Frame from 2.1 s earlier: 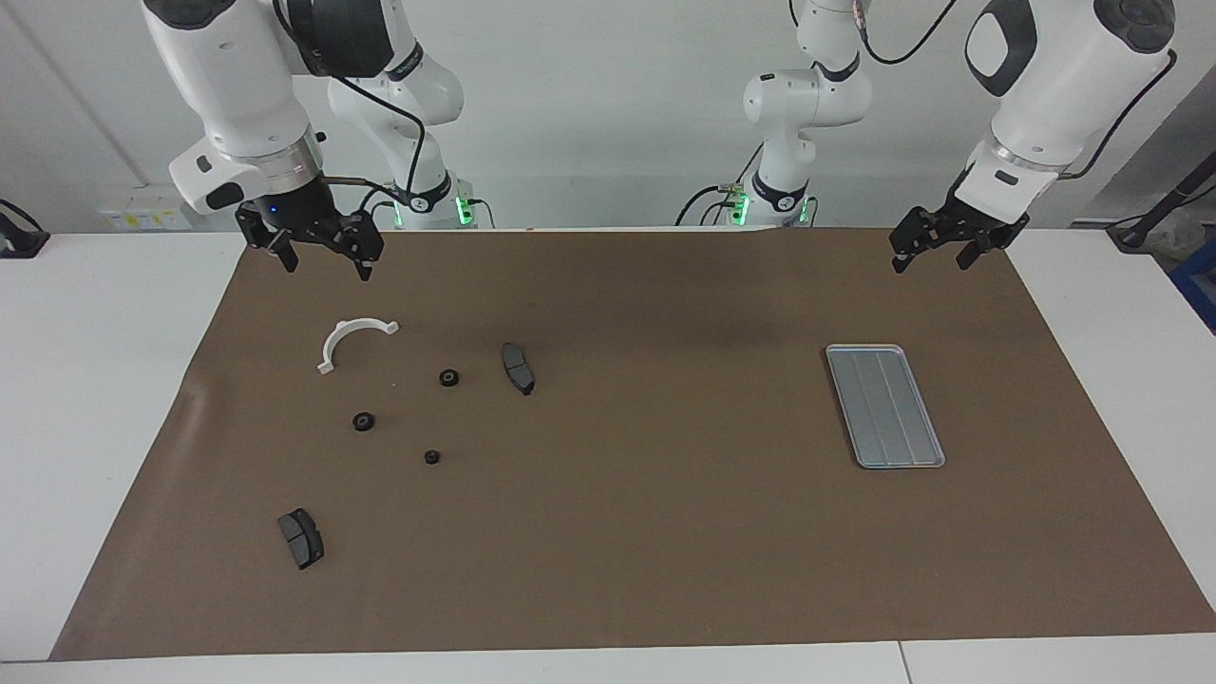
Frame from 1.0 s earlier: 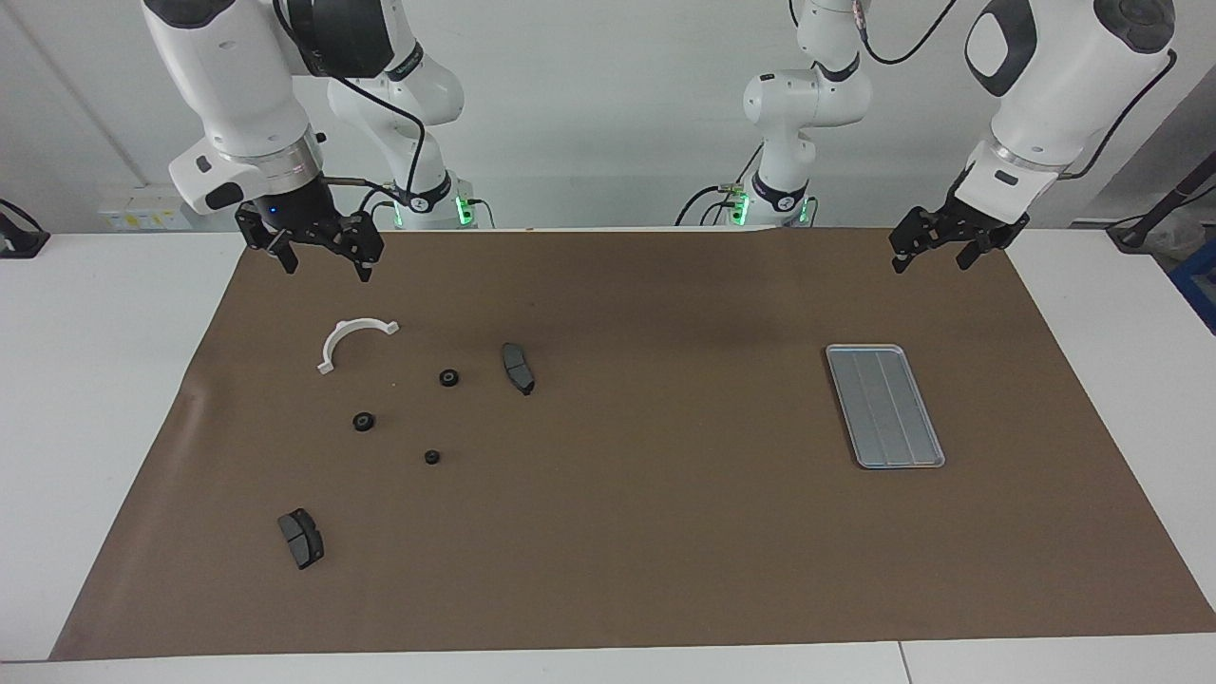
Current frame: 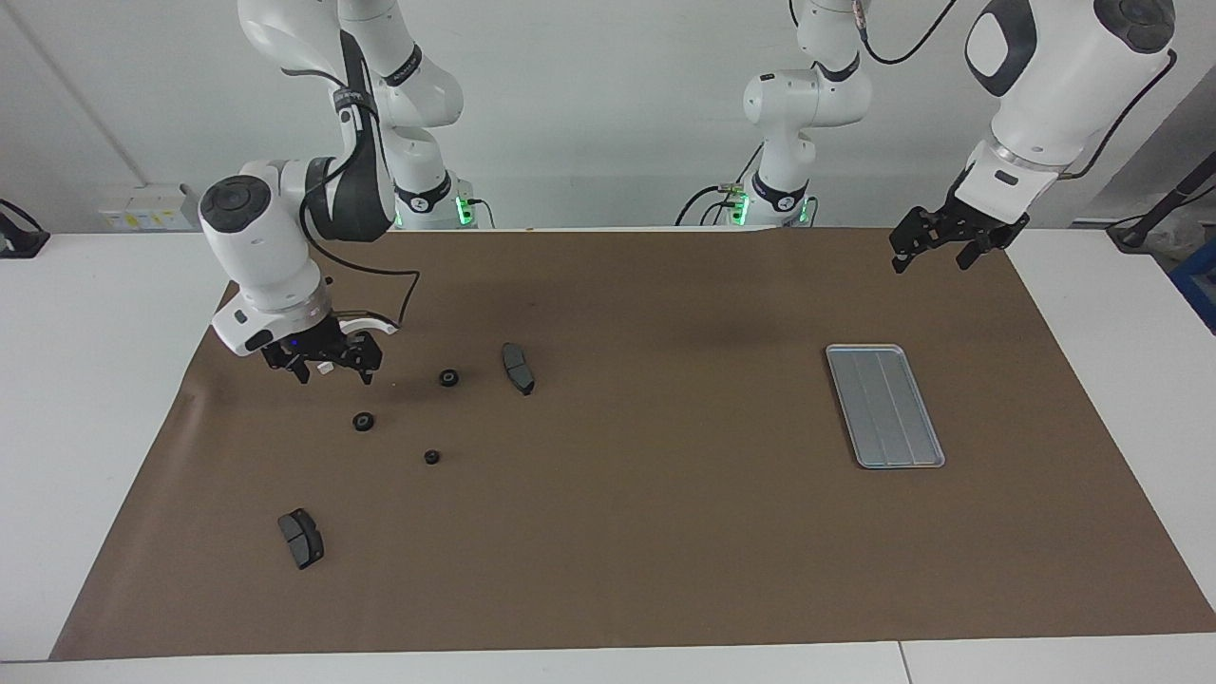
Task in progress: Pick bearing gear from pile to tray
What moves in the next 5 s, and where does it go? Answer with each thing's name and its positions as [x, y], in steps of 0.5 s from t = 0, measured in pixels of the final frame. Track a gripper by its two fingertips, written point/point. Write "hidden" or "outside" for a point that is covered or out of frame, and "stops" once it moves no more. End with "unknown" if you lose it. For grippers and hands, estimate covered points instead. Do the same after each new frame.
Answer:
black bearing gear: [363, 422] [363, 422] [363, 422] [363, 422] [412, 416] [469, 407] [558, 399] [635, 392] stops
robot's left gripper: [902, 267]/[962, 263] [902, 267]/[962, 263] [902, 267]/[962, 263] [902, 267]/[962, 263] [902, 267]/[962, 263] [902, 267]/[962, 263] [902, 267]/[962, 263] [900, 267]/[961, 263] [899, 267]/[959, 263] [855, 289]/[912, 279] [713, 336]/[767, 326]
robot's right gripper: [314, 394]/[370, 395] [327, 419]/[381, 419] [338, 419]/[382, 419] [352, 421]/[371, 421] [396, 417]/[417, 416] [500, 399]/[520, 401] [574, 391]/[594, 393] [626, 391]/[644, 394] [628, 387]/[653, 391] [584, 394]/[634, 405] [490, 378]/[541, 387]

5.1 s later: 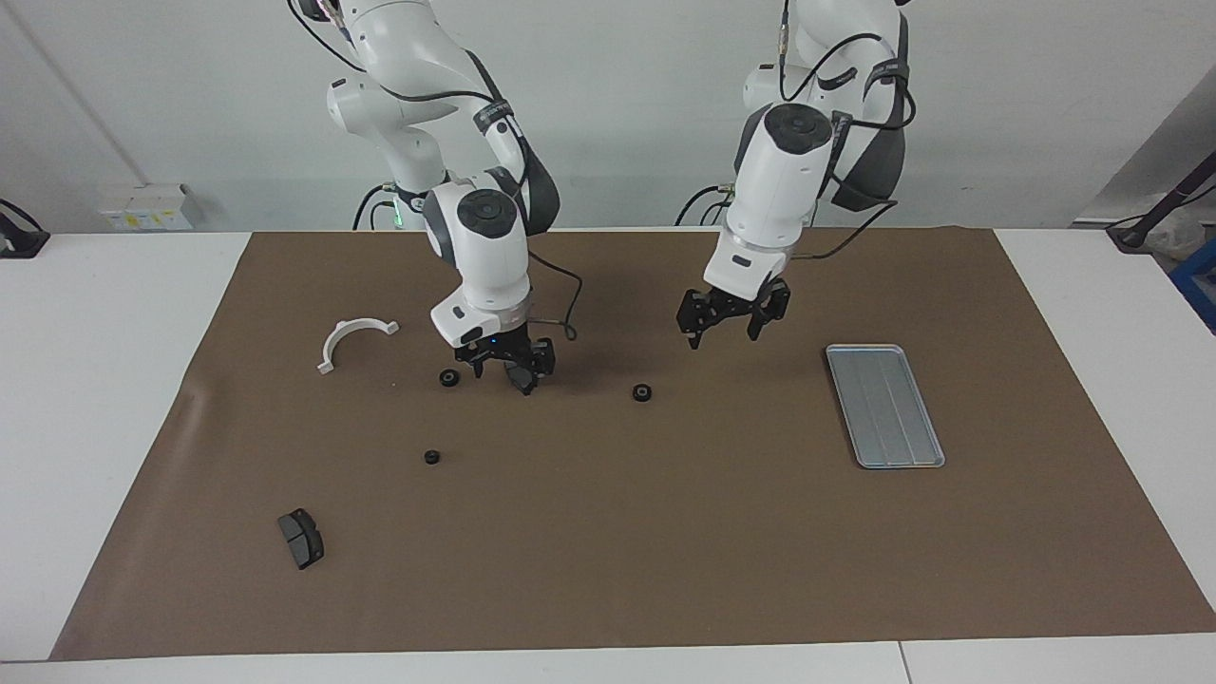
black bearing gear: [642, 393] [642, 393] [642, 393] [642, 393] [642, 392] [647, 390] [707, 396] [826, 401] [914, 406] stops
black bearing gear: [448, 378] [448, 378] [448, 378] [448, 378] [451, 378] [458, 380] [490, 381] [567, 388] [632, 397] [637, 403] [638, 407]
robot's left gripper: [699, 345]/[753, 336] [628, 380]/[679, 376] [617, 395]/[664, 392] [626, 394]/[653, 392] [630, 393]/[648, 392] [637, 390]/[656, 389] [746, 402]/[765, 399] [906, 404]/[926, 404] [898, 397]/[930, 399] [892, 403]/[930, 404] [764, 409]/[802, 406]
robot's right gripper: [482, 375]/[533, 384] [440, 378]/[491, 383] [426, 373]/[475, 377] [424, 376]/[462, 379] [442, 379]/[461, 380] [450, 383]/[469, 384] [503, 382]/[523, 382] [601, 387]/[621, 389] [624, 402]/[643, 404] [609, 401]/[652, 406] [529, 440]/[582, 450]

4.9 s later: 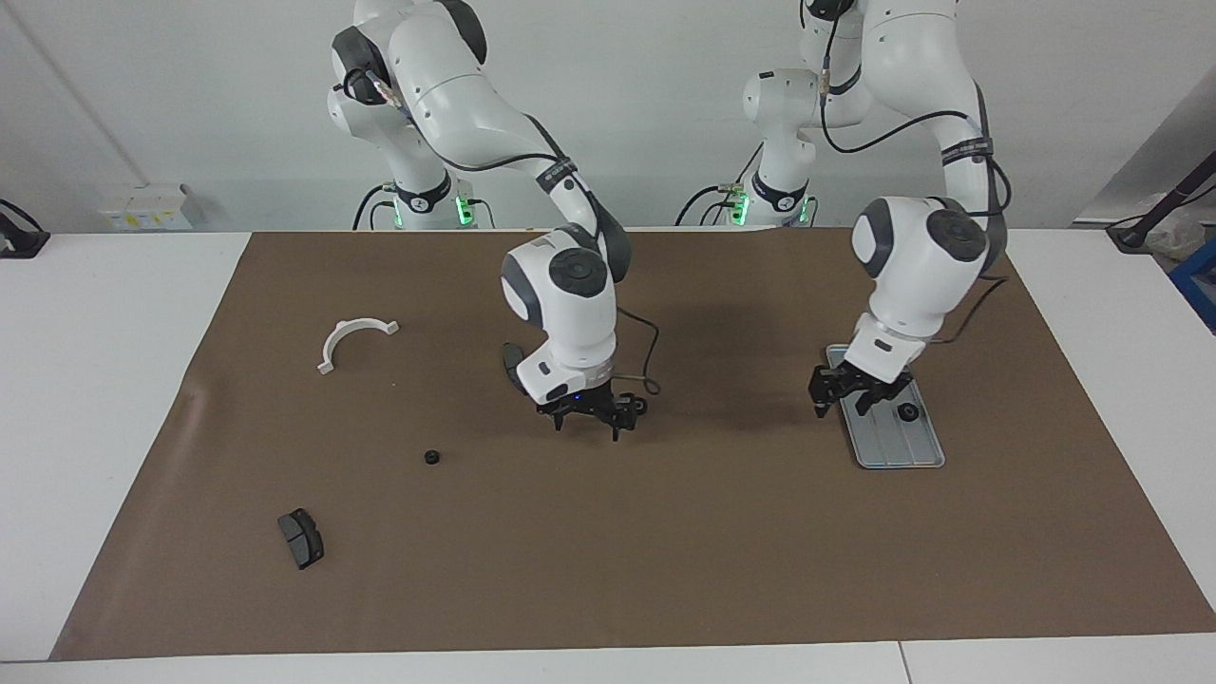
black bearing gear: [638, 407] [638, 407] [638, 407] [638, 407] [638, 407] [638, 407] [647, 405] [698, 419] [791, 438] [864, 435] [874, 435]
small black bearing gear: [431, 458] [431, 458] [431, 458] [431, 458] [431, 458] [437, 458] [467, 453] [513, 440] [575, 418] [630, 401] [638, 399]
robot's left gripper: [816, 414]/[854, 412] [676, 398]/[713, 395] [633, 411]/[664, 410] [632, 415]/[662, 414] [626, 413]/[655, 413] [628, 411]/[652, 411] [643, 411]/[662, 410] [788, 448]/[807, 446] [870, 443]/[889, 443] [860, 433]/[896, 435] [796, 444]/[846, 444]
robot's right gripper: [557, 428]/[609, 438] [462, 447]/[518, 454] [405, 453]/[457, 452] [414, 457]/[446, 457] [425, 457]/[439, 457] [438, 456]/[452, 456] [475, 450]/[489, 451] [558, 419]/[571, 420] [620, 397]/[633, 397] [612, 405]/[647, 407] [493, 419]/[547, 429]

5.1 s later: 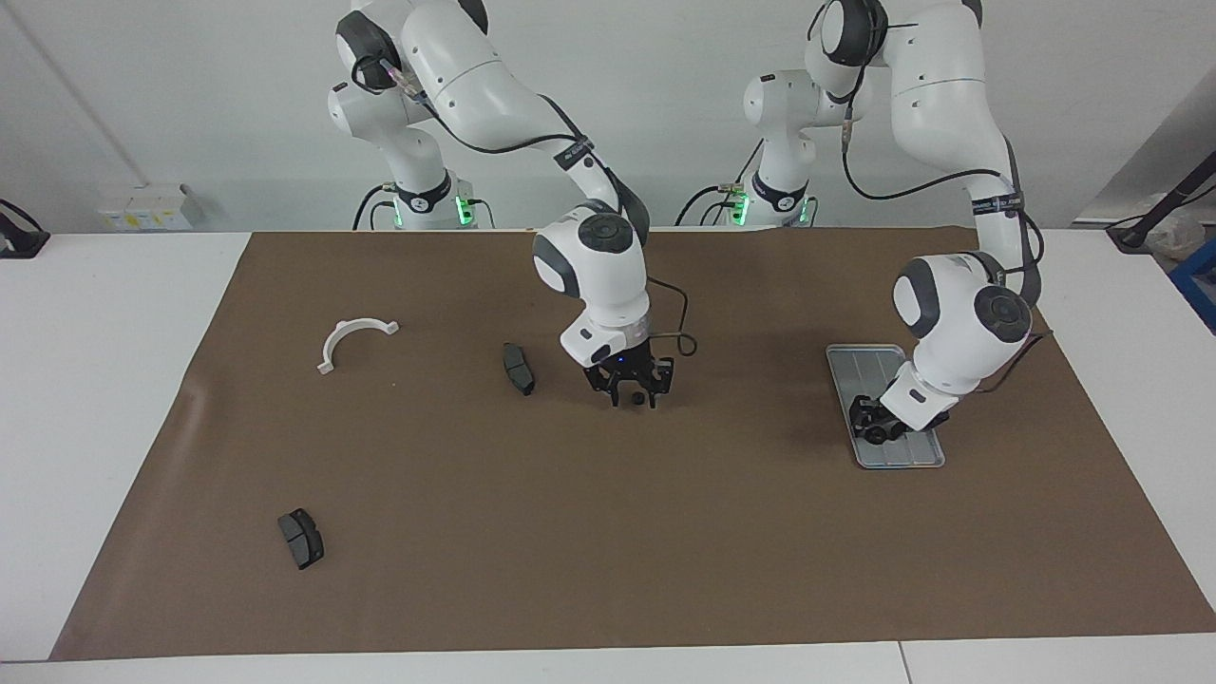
small black bearing gear: [638, 399] [638, 399] [638, 399] [638, 399] [637, 399] [635, 399] [669, 410] [844, 401] [901, 372] stops
robot's left gripper: [768, 441]/[819, 441] [630, 402]/[675, 402] [623, 395]/[653, 396] [624, 395]/[648, 396] [622, 398]/[641, 399] [625, 399]/[638, 400] [660, 410]/[673, 410] [834, 402]/[848, 401] [898, 372]/[911, 373] [881, 368]/[908, 372] [828, 376]/[880, 376]
robot's right gripper: [474, 415]/[528, 427] [370, 356]/[430, 369] [331, 287]/[400, 296] [311, 257]/[383, 262] [312, 256]/[383, 262] [302, 248]/[372, 256] [291, 244]/[361, 251] [297, 246]/[364, 251] [284, 267]/[353, 271] stops

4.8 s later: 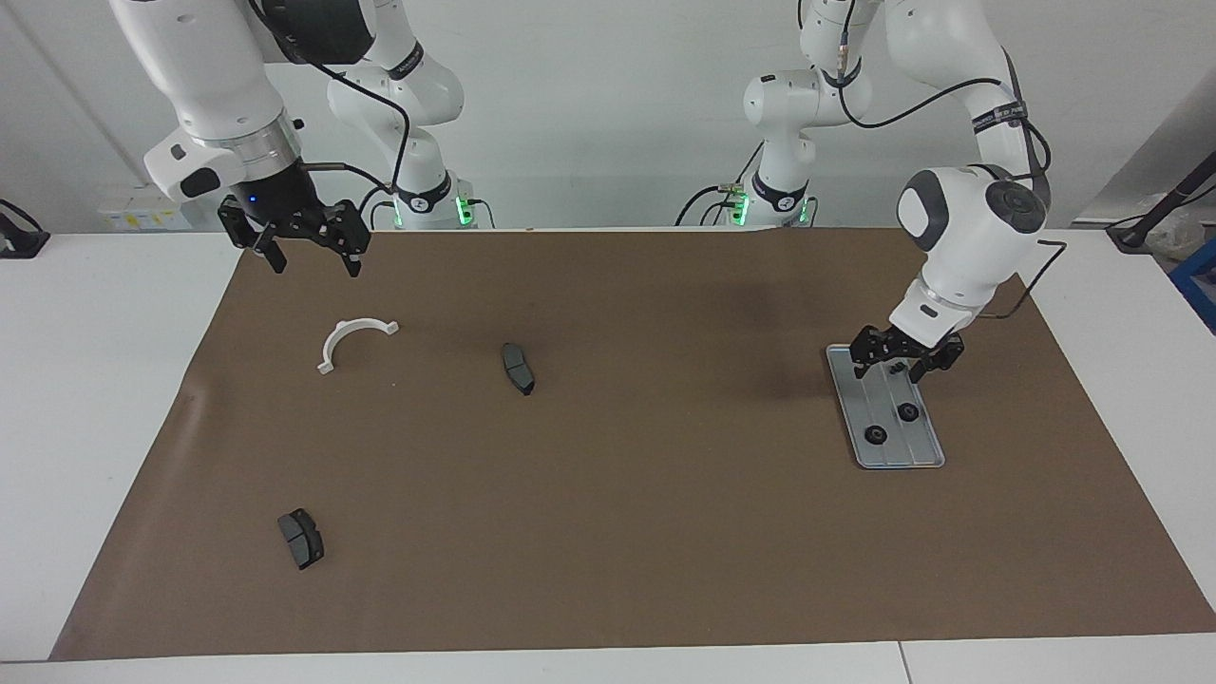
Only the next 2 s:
robot's left gripper: [865, 375]/[915, 378] [755, 371]/[809, 369] [762, 351]/[822, 348] [883, 315]/[949, 314] [951, 273]/[1019, 273]

